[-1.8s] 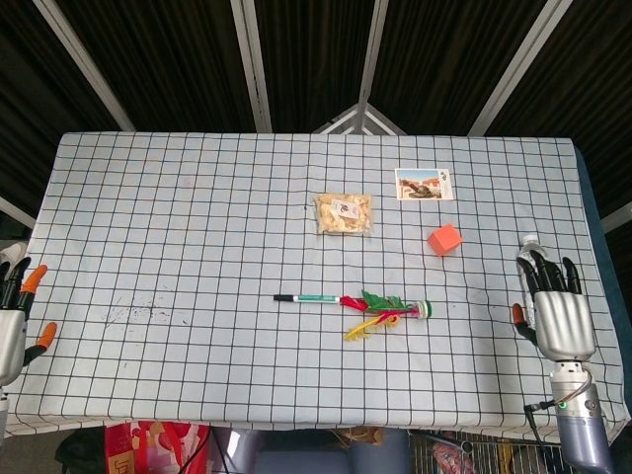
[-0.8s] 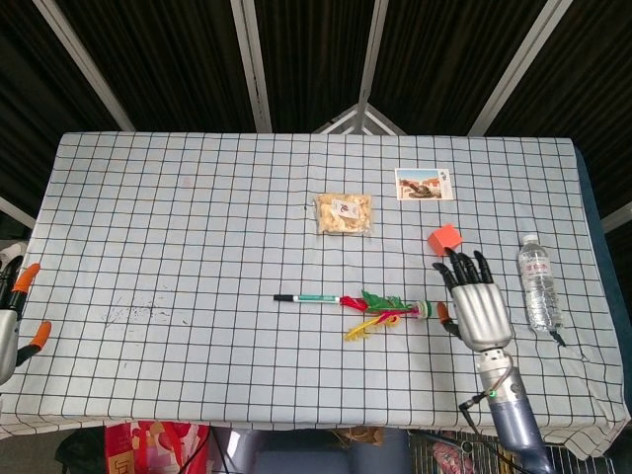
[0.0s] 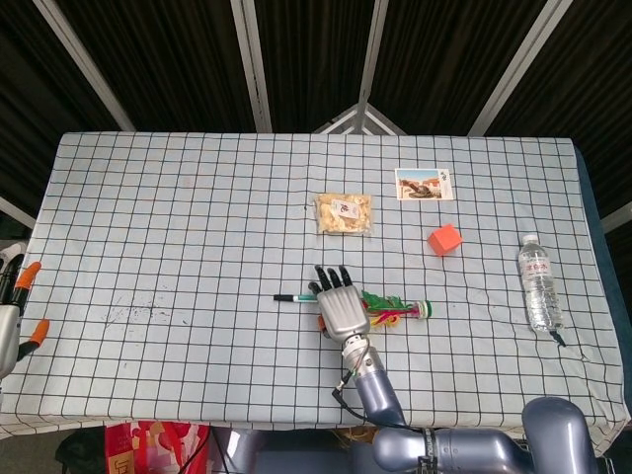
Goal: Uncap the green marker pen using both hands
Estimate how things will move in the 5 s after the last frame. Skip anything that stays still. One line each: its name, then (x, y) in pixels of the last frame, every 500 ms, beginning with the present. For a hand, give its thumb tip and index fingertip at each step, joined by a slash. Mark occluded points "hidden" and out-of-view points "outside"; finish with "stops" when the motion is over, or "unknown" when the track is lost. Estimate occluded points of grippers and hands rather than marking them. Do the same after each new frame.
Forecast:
green and white marker pen: (314, 298) (314, 298) (314, 300) (314, 302) (315, 304) (313, 300) (309, 292) (290, 290) (279, 291) stops
black marker cap: (283, 297) (283, 297) (283, 299) (284, 303) (284, 306) (282, 302) (275, 294) (251, 294) (240, 294) stops
left robot hand: (45, 321)/(38, 264) (31, 321)/(22, 263) (26, 322)/(17, 264) (25, 322)/(16, 265) (25, 323)/(16, 265) (25, 322)/(16, 265) (61, 315)/(53, 261) (154, 309)/(156, 271) (206, 309)/(210, 278) (229, 308)/(232, 282) (238, 306)/(241, 283)
right robot hand: (321, 317)/(311, 284) (319, 311)/(313, 286) (320, 308)/(316, 291) (321, 309)/(317, 294) (322, 309)/(318, 296) (320, 304)/(317, 294) (317, 298)/(314, 285) (299, 296)/(295, 284) (287, 297)/(284, 284) (287, 295)/(283, 283) (291, 294)/(286, 281)

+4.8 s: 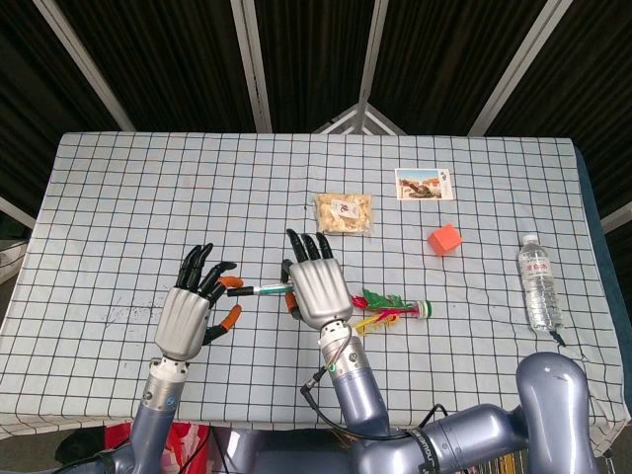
left robot hand: (238, 307)/(241, 283) (239, 305)/(242, 283) (235, 301)/(237, 279) (237, 301)/(239, 284) (239, 299)/(241, 284) (240, 297)/(240, 286) stops

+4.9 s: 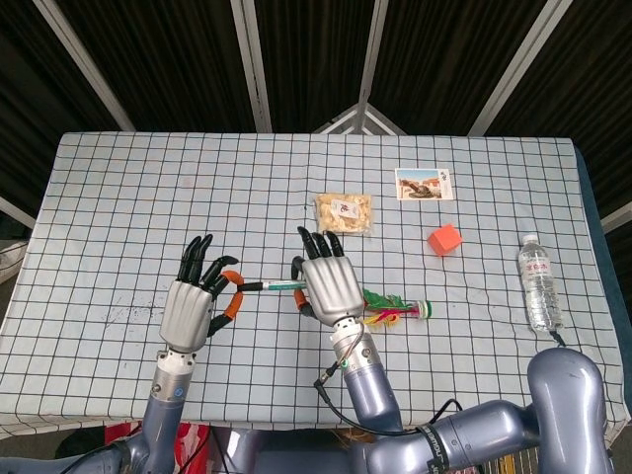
green and white marker pen: (289, 284) (285, 287) (286, 287) (289, 287) (289, 287) (292, 286) (309, 283) (329, 296) (320, 313) (316, 310) (320, 304)
black marker cap: (250, 286) (246, 288) (247, 290) (248, 290) (249, 289) (243, 286) (227, 288) (197, 292) (192, 303) (197, 299) (197, 298)
left robot hand: (240, 293)/(241, 282) (235, 294)/(238, 280) (237, 295)/(240, 280) (242, 295)/(244, 284) (242, 294)/(244, 284) (237, 292)/(239, 281) (221, 294)/(222, 283) (191, 297)/(191, 287) (187, 308)/(187, 299) (194, 314)/(195, 281) (180, 312)/(171, 263)
right robot hand: (298, 290)/(294, 278) (294, 292)/(290, 280) (296, 293)/(292, 281) (297, 293)/(293, 281) (297, 293)/(293, 281) (300, 292)/(297, 280) (319, 289)/(316, 277) (339, 302)/(337, 291) (332, 318)/(329, 307) (327, 321)/(325, 301) (346, 327)/(344, 271)

